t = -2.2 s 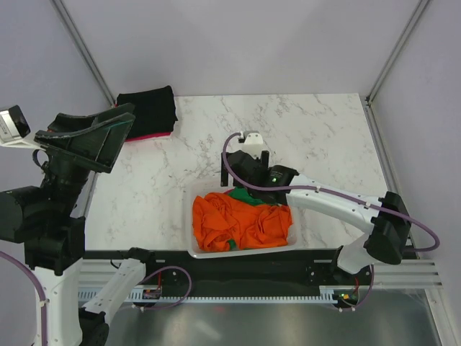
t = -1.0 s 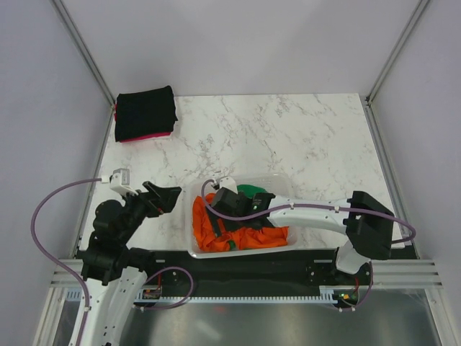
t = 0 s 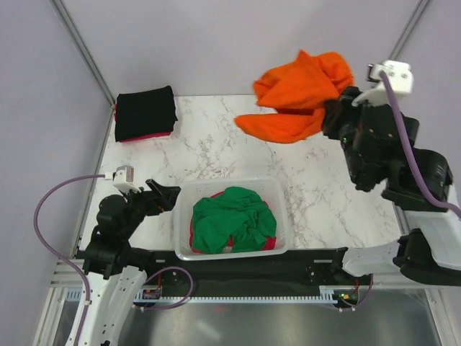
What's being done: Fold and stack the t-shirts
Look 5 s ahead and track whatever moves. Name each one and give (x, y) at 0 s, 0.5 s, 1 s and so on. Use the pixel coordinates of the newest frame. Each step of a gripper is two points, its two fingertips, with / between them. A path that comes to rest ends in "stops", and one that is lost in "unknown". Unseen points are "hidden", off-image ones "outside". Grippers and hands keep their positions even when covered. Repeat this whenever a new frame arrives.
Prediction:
orange t-shirt: (299, 97) (353, 178) stops
white plastic basket: (231, 218) (231, 218) (231, 218) (208, 218) (197, 212) (212, 169) (165, 191) (119, 212) (104, 212) stops
green t-shirt: (233, 220) (233, 220) (232, 220) (211, 219) (200, 210) (216, 171) (172, 193) (128, 215) (112, 215) stops
crumpled red t-shirt: (233, 224) (233, 224) (232, 224) (212, 223) (203, 215) (216, 176) (172, 197) (129, 219) (113, 220) stops
robot's left gripper: (160, 190)/(178, 187) (162, 192)/(181, 187) (162, 191)/(180, 188) (148, 191)/(168, 187) (127, 205)/(149, 202) (125, 210)/(146, 207) (129, 210)/(148, 206) (125, 211)/(143, 209) (108, 220)/(126, 219) (149, 186)/(167, 180) (176, 190)/(192, 182)
robot's right gripper: (324, 99)/(332, 100) (266, 187)/(293, 182) (267, 221)/(285, 216) (252, 210)/(256, 209) (239, 188)/(244, 186) (254, 166)/(258, 165) (205, 194)/(209, 193) (160, 216)/(163, 216) (137, 219)/(153, 221) (204, 156)/(226, 160) (332, 146)/(351, 158)

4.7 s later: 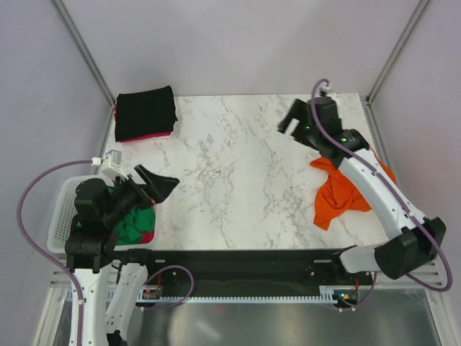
robot's left gripper: (161, 185)/(177, 178) (183, 193)/(201, 186) (185, 191)/(205, 187) stops
robot's right gripper: (280, 126)/(302, 136) (336, 152)/(352, 163) (344, 156)/(356, 163) (345, 160)/(349, 163) (339, 161)/(339, 161) (332, 118)/(339, 123) (335, 156)/(346, 164) (338, 163)/(347, 170) (339, 164)/(343, 167) (341, 162)/(346, 165) (344, 160)/(344, 160)

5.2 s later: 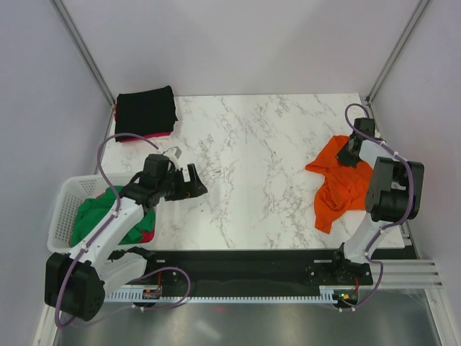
orange t-shirt: (349, 180) (336, 167) (269, 135) (248, 153) (249, 157) (252, 159) (259, 160) (286, 163) (300, 182) (279, 189) (265, 184)
robot's left gripper: (186, 193)/(206, 190) (190, 193)/(210, 191) (189, 188)/(208, 187) (194, 193)/(213, 192) (201, 206)/(222, 205) (217, 199)/(219, 198) (210, 183)/(210, 183) (161, 134)/(161, 134) (130, 140)/(130, 140) (197, 97)/(197, 97) (192, 143)/(206, 142)
robot's right gripper: (340, 162)/(340, 162) (352, 69)/(352, 69) (249, 36)/(249, 36) (295, 101)/(295, 101) (307, 123)/(307, 123) (308, 130)/(308, 130) (326, 119)/(326, 119) (404, 87)/(404, 87) outside (374, 57)/(374, 57) (312, 122)/(335, 125)

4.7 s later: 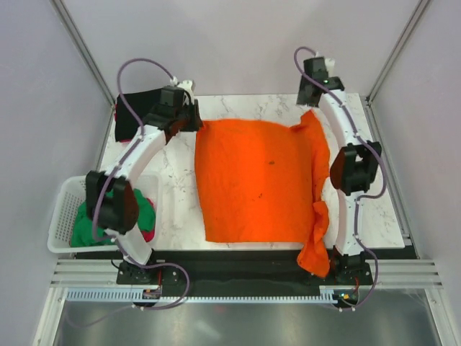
orange t-shirt: (263, 184) (266, 184) (269, 178) (270, 165) (269, 158) stops
robot's left gripper: (197, 124)/(202, 124) (194, 149)/(208, 147) (197, 175)/(209, 171) (198, 158)/(208, 153) (195, 152)/(205, 148) (186, 203)/(198, 199) (183, 208)/(194, 204) (190, 198)/(193, 197) (192, 197)/(192, 197) stops
robot's right gripper: (309, 102)/(328, 104) (324, 118)/(348, 126) (302, 148)/(321, 157) (294, 117)/(310, 126) (299, 128)/(317, 138) (313, 191)/(334, 204) (314, 198)/(334, 213) (315, 202)/(334, 217) (324, 202)/(340, 217) (327, 220)/(330, 223) (333, 204)/(333, 204)

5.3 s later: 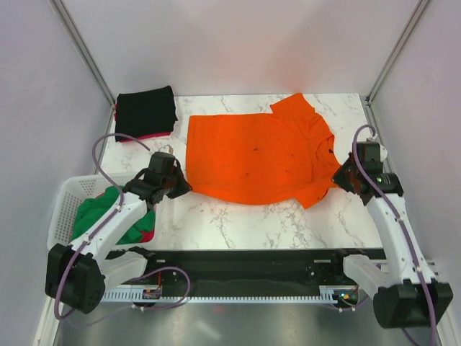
orange t-shirt: (264, 155) (265, 142) (264, 141) (264, 141) (264, 141) (264, 141) (265, 156) (266, 171) (265, 177) stops
robot's left gripper: (190, 188)/(190, 188) (188, 156)/(188, 156) (185, 151)/(192, 147) (179, 172)/(191, 166) (185, 180)/(195, 174) (193, 169)/(193, 169) (184, 166)/(184, 166) (179, 199)/(187, 193) (181, 194)/(189, 190) (175, 191)/(183, 187) (174, 195)/(181, 192)
robot's right gripper: (334, 179)/(334, 179) (329, 135)/(329, 135) (312, 112)/(332, 120) (331, 161)/(347, 172) (324, 164)/(337, 174) (333, 168)/(333, 168) (346, 175)/(346, 175) (344, 175)/(360, 192) (311, 131)/(328, 142) (294, 117)/(308, 124) (294, 116)/(307, 120)

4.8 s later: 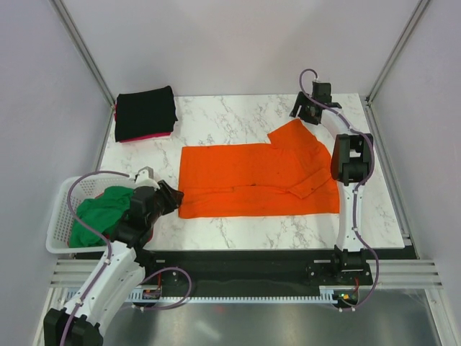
orange t-shirt: (265, 177) (265, 177) (265, 178) (265, 178) (263, 180) (263, 180) (263, 180) (263, 181) (262, 184) (264, 189) (264, 191)
robot's left gripper: (174, 196)/(182, 193) (174, 194)/(182, 191) (175, 192)/(182, 189) (185, 134)/(194, 130) (180, 149)/(189, 145) (180, 149)/(186, 147) (185, 147)/(185, 147) (185, 149)/(185, 149) (180, 154)/(180, 154) (179, 165)/(179, 165) (178, 173)/(178, 173)
robot's right gripper: (292, 115)/(306, 120) (293, 118)/(300, 120) (295, 126)/(295, 126) (292, 124)/(292, 124) (292, 138)/(292, 138) (291, 139)/(291, 139) (291, 141)/(291, 141) (293, 142)/(293, 142) (305, 155)/(305, 155) (319, 173)/(319, 173) (329, 179)/(329, 179)

